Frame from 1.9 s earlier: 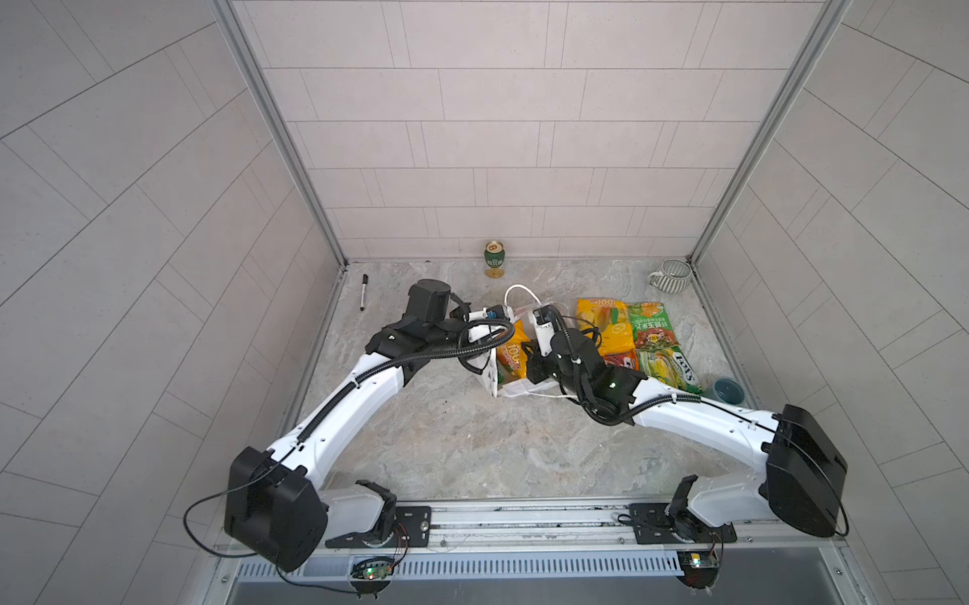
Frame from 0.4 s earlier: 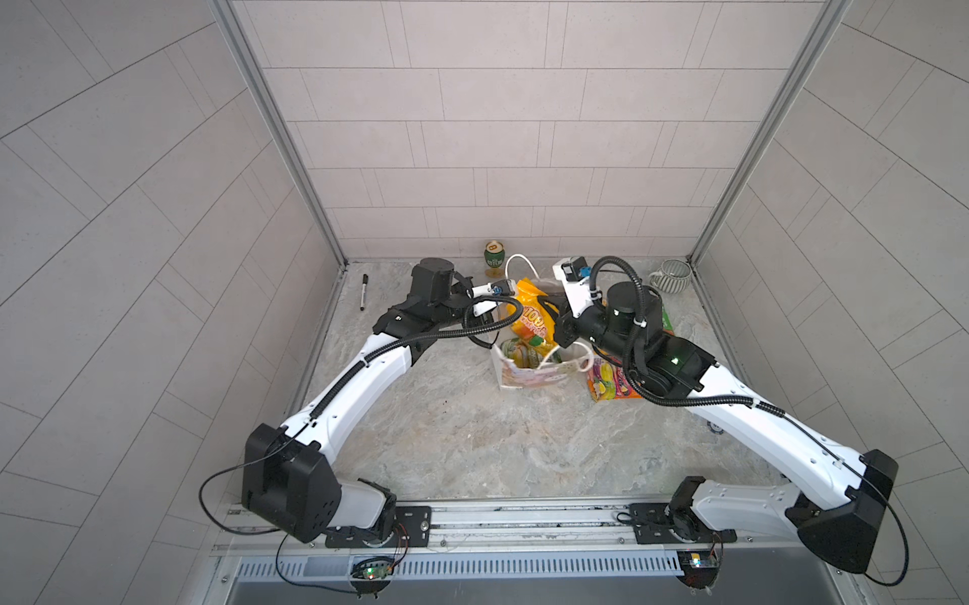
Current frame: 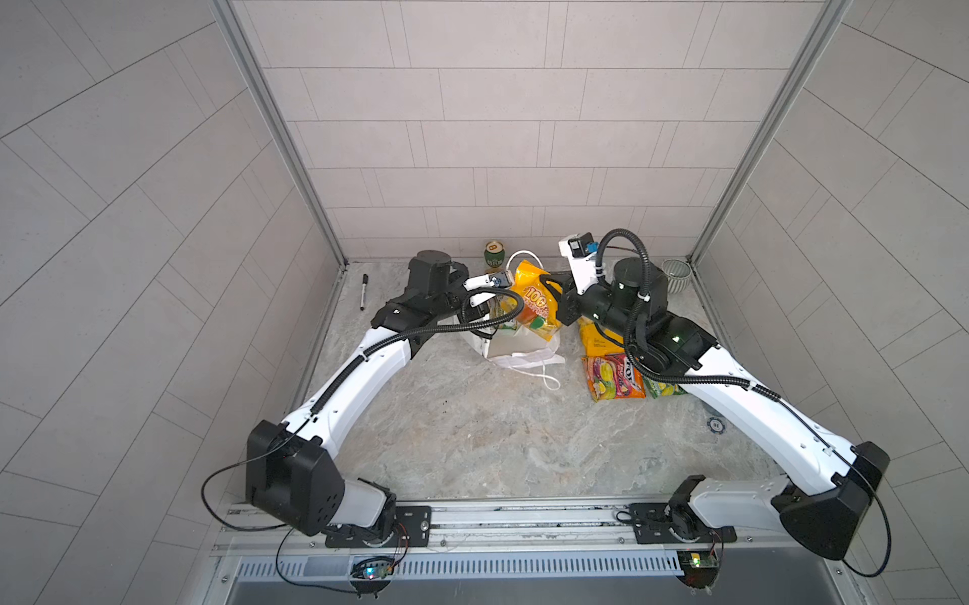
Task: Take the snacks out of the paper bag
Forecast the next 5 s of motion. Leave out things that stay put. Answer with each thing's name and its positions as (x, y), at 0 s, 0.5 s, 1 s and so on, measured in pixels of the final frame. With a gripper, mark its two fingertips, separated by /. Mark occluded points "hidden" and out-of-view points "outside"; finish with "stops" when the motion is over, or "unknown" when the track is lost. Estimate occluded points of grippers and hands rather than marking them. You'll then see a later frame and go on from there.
cartoon-print paper bag: (515, 330) (513, 315) (522, 345) (515, 340) (507, 336) (500, 334) (492, 331) stops
yellow snack pouch: (535, 298) (574, 278) (610, 278) (590, 303) (577, 318) (572, 320) (567, 321) (557, 318) (552, 313) (557, 319) (558, 322)
green Fox's candy packet: (504, 309) (506, 313) (512, 331) (506, 329) (501, 327) (498, 325) stops
left gripper: (486, 299)/(486, 304) (483, 316)/(483, 321) (488, 334)/(488, 339) (484, 336)/(484, 341) (480, 336)/(480, 341) (475, 334)/(476, 339) stops
right gripper: (541, 277)/(541, 281) (586, 254)/(586, 259) (631, 260)/(631, 265) (597, 286)/(597, 290) (576, 301)/(576, 306) (573, 302)/(573, 307) (571, 303)/(571, 308) (561, 300)/(561, 305) (559, 297)/(559, 302) (568, 305)/(568, 309) (570, 308)/(570, 313)

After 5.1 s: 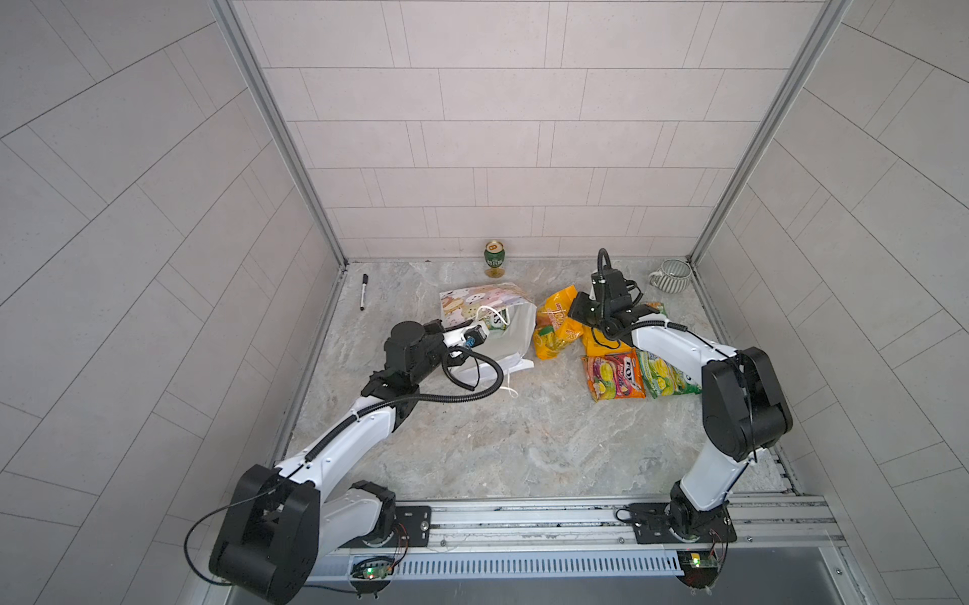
right gripper: (569, 309)/(569, 313) (564, 311)/(564, 316) (562, 313)/(562, 318) (565, 314)/(565, 319) (571, 315)/(571, 320) (570, 322)/(570, 329) (571, 310)/(570, 326) (532, 323)/(529, 344) (527, 320)/(524, 341) (527, 317)/(525, 338) (537, 303)/(537, 324)

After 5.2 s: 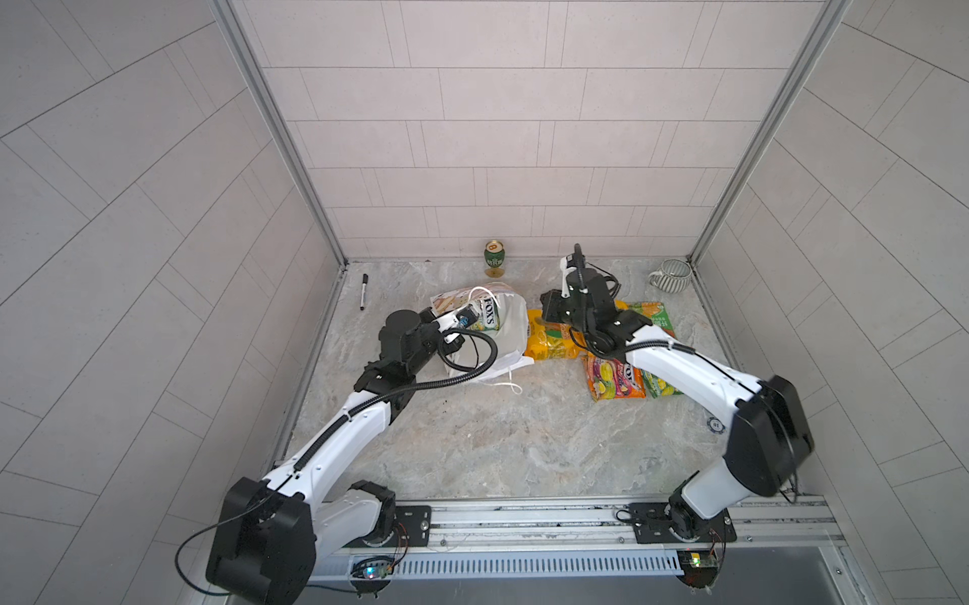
left gripper: (457, 316)/(459, 321) (461, 315)/(463, 319) (463, 317)/(465, 321) (470, 321)/(471, 325) (471, 321)/(473, 325) (473, 322)/(475, 327) stops
right gripper: (542, 296)/(544, 318) (503, 326)/(507, 350) (493, 338)/(493, 360) (490, 330)/(489, 350) (488, 333)/(488, 354) (484, 327)/(482, 347) (480, 330)/(479, 350) (475, 330)/(473, 350) (477, 330)/(475, 349) (484, 329)/(483, 348) (491, 323)/(488, 343)

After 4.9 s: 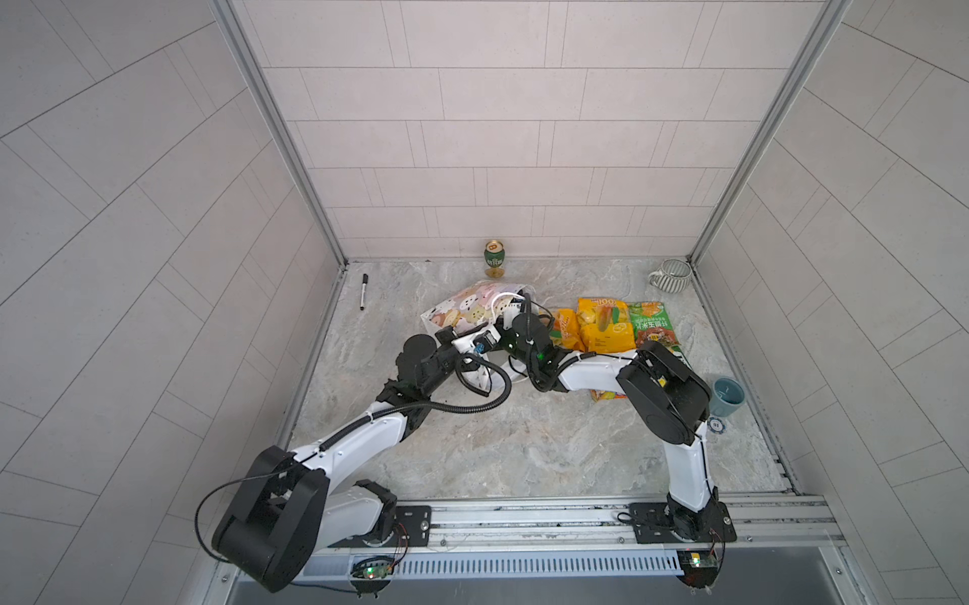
cartoon-print paper bag: (475, 327) (474, 327) (469, 328) (470, 329) (471, 331) (472, 333) (472, 333) (473, 333) (473, 325) (471, 313) (468, 307)
left gripper: (478, 327)/(480, 331) (477, 327)/(478, 331) (477, 327)/(478, 331) (480, 326)/(482, 333) (485, 325)/(489, 338) (457, 304)/(467, 327) (408, 281)/(419, 301) (420, 311)/(428, 329) (423, 315)/(428, 328) (420, 310)/(422, 317) (417, 304)/(416, 310)

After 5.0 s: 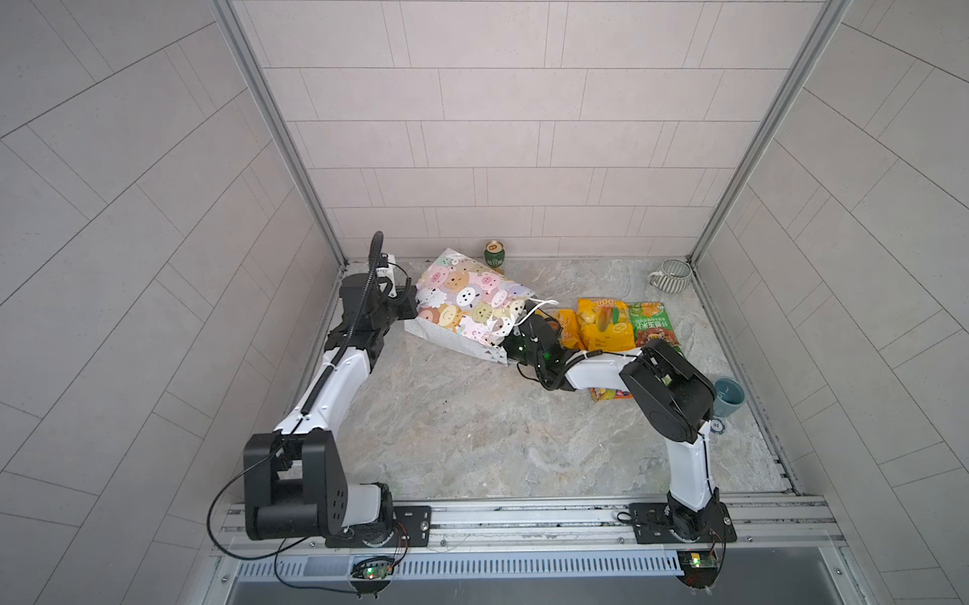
cartoon-print paper bag: (468, 307) (468, 307) (462, 320) (464, 333) (459, 337) (457, 335) (456, 333) (453, 330) (446, 323) stops
green Fox's candy packet: hidden hidden hidden hidden hidden hidden hidden hidden (474, 343) (492, 338) (526, 330)
left gripper: (416, 304)/(416, 310) (419, 305)/(418, 311) (418, 313)/(416, 319) (422, 321)/(420, 327) (417, 322)/(415, 328) (418, 319)/(416, 325) (416, 316)/(415, 322) (405, 313)/(404, 319) (394, 310)/(394, 316) stops
right gripper: (495, 336)/(494, 346) (499, 339)/(498, 349) (498, 342)/(497, 352) (496, 344)/(494, 354) (488, 347)/(488, 358) (482, 351)/(482, 361) (477, 351)/(477, 359) (484, 342)/(484, 347) (489, 333)/(489, 338) (502, 319)/(502, 323) (534, 316)/(534, 321)

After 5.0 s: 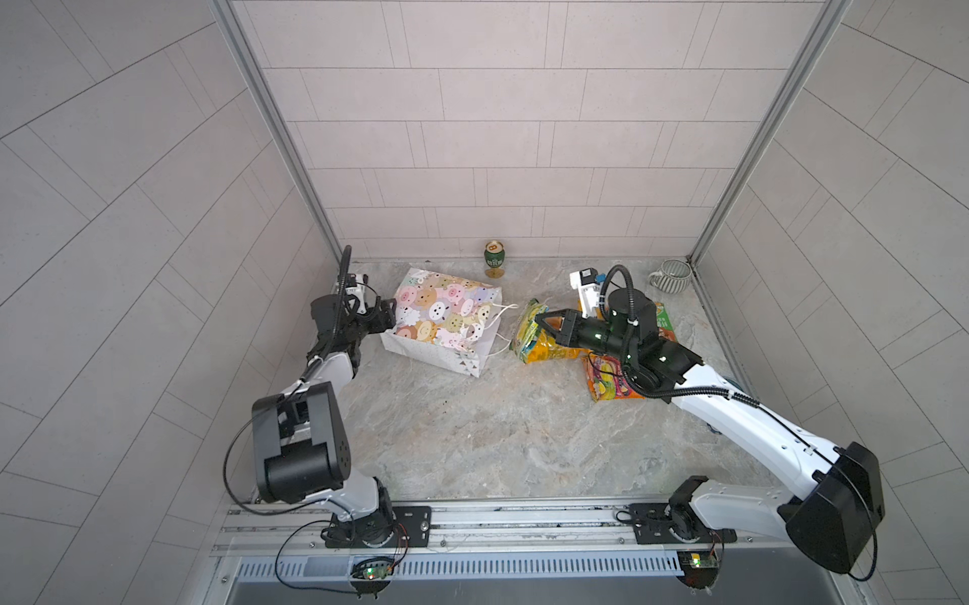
cartoon-print paper bag: (442, 321) (441, 321) (441, 321) (441, 321) (441, 321) (441, 321) (441, 321) (440, 320) (439, 316) (451, 309) (451, 293)
green Fox's candy packet: (528, 330) (530, 383) (528, 399) (548, 395) (556, 392) stops
left gripper: (395, 304)/(395, 322) (424, 257)/(425, 287) (477, 321)/(472, 349) (484, 337)/(478, 363) (504, 339)/(491, 362) (520, 322)/(502, 343) (490, 301)/(478, 320) (485, 304)/(477, 317) (476, 305)/(471, 311) (468, 280)/(463, 286) (448, 260)/(445, 266)
right gripper: (536, 316)/(536, 321) (538, 365)/(538, 369) (541, 374)/(542, 378) (566, 371)/(569, 374) (575, 367)/(583, 373) (577, 352)/(583, 366) (591, 347)/(599, 373) (586, 358)/(597, 384) stops

